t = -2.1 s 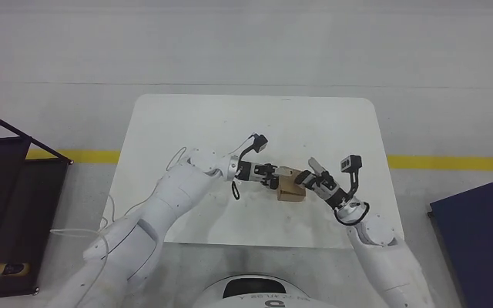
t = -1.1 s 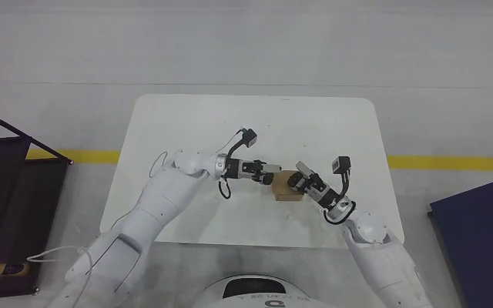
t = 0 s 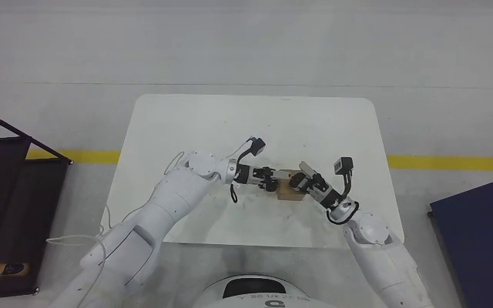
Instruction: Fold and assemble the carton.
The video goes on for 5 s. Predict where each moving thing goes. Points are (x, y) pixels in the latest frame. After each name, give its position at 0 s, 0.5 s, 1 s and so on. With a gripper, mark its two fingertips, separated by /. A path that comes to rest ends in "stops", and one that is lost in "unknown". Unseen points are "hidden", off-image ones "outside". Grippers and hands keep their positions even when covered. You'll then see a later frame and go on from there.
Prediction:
robot's left gripper: (277, 185)/(289, 175) (279, 183)/(291, 173) (267, 176)/(278, 167) (274, 177)/(284, 167) (276, 175)/(288, 164) (277, 177)/(291, 165) (279, 176)/(293, 164) (279, 174)/(293, 161) (280, 175)/(295, 162) (281, 173)/(296, 161) (279, 168)/(292, 155)
robot's right gripper: (303, 163)/(294, 177) (303, 162)/(294, 177) (303, 162)/(293, 177) (302, 161)/(293, 176) (303, 159)/(293, 176) (302, 157)/(292, 173) (316, 153)/(299, 169) (321, 158)/(310, 176) (313, 158)/(303, 176) stops

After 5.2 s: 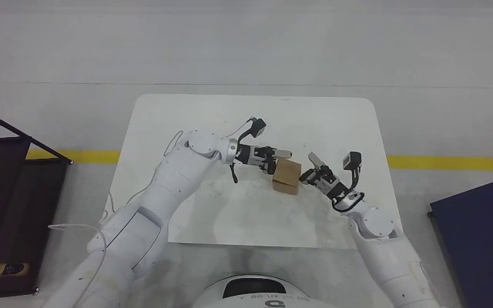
robot's left gripper: (277, 167)/(291, 154) (278, 167)/(296, 156) (280, 172)/(299, 163) (287, 175)/(294, 172) (290, 174)/(291, 173) (270, 167)/(295, 158) (272, 170)/(299, 162) (274, 162)/(301, 154) (283, 170)/(305, 165) (289, 172)/(304, 169) (297, 173)/(298, 173)

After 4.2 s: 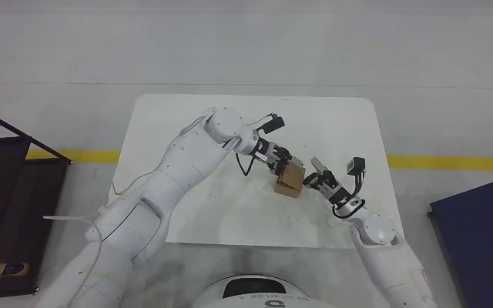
brown cardboard carton: (290, 179) (288, 179) (287, 181) (290, 176) (292, 172) (294, 167) (297, 165) (295, 164) (289, 168) (289, 179) (293, 186)
robot's left gripper: (284, 169)/(305, 164) (292, 172)/(302, 170) (297, 175)/(298, 175) (295, 180)/(295, 180) (303, 167)/(303, 167) (304, 159)/(304, 159) (300, 162)/(300, 162) (297, 162)/(297, 162) (295, 161)/(295, 161) (292, 175)/(292, 175) (274, 162)/(301, 154)
robot's right gripper: (314, 158)/(306, 174) (314, 160)/(305, 176) (314, 161)/(305, 177) (313, 162)/(304, 178) (313, 161)/(305, 177) (312, 161)/(304, 177) (313, 159)/(304, 175) (325, 153)/(315, 170) (323, 152)/(321, 170) (318, 157)/(310, 175) (323, 162)/(315, 180)

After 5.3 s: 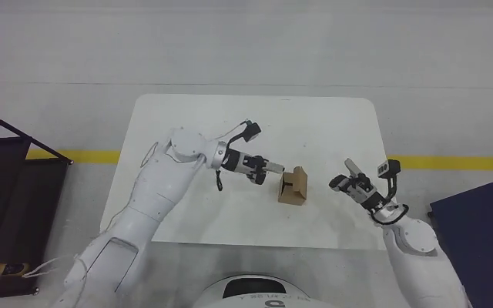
brown cardboard carton: (293, 186) (293, 186) (293, 186) (293, 186) (292, 186) (291, 186) (290, 184) (288, 182) stops
robot's left gripper: (266, 177)/(283, 169) (254, 181)/(267, 172) (259, 190)/(254, 173) (272, 188)/(276, 176) (277, 189)/(279, 181) (277, 191)/(281, 181) (275, 186)/(277, 177) (270, 178)/(271, 169) (272, 179)/(274, 169) (270, 180)/(271, 171) (270, 185)/(274, 174)
robot's right gripper: (349, 160)/(332, 176) (352, 161)/(329, 177) (339, 175)/(319, 193) (314, 188)/(309, 199) (308, 188)/(304, 202) (301, 191)/(301, 202) (299, 191)/(299, 200) (302, 187)/(301, 195) (295, 182)/(297, 190) (294, 183)/(296, 191) (292, 185)/(295, 192)

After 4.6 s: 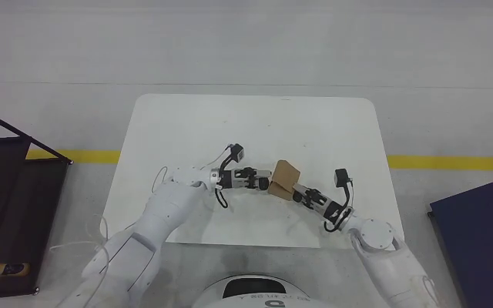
robot's left gripper: (270, 181)/(271, 171) (270, 185)/(274, 175) (268, 185)/(272, 172) (266, 178)/(269, 165) (268, 173)/(273, 168) (269, 170)/(274, 167) (269, 173)/(274, 169) (266, 171)/(270, 168) (266, 173)/(271, 169) (264, 174)/(269, 170) (262, 173)/(267, 169)

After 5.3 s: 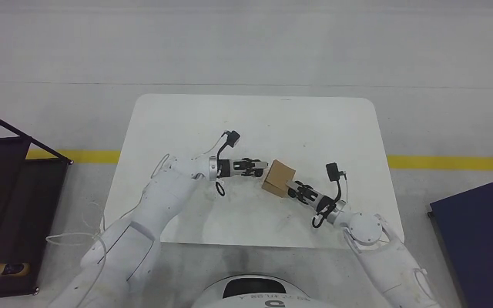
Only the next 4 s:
brown cardboard carton: (278, 179) (279, 179) (278, 180) (286, 183) (291, 185) stops
robot's left gripper: (264, 168)/(269, 164) (266, 177)/(277, 176) (264, 177)/(274, 176) (271, 178)/(283, 173) (271, 162)/(276, 152) (243, 144)/(248, 138) stops
robot's right gripper: (287, 181)/(291, 186) (288, 182)/(291, 186) (288, 181)/(291, 185) (320, 156)/(320, 162) (317, 164)/(317, 164) (288, 171)/(288, 171) (288, 175)/(288, 175) (289, 172)/(289, 172) (315, 156)/(315, 156)

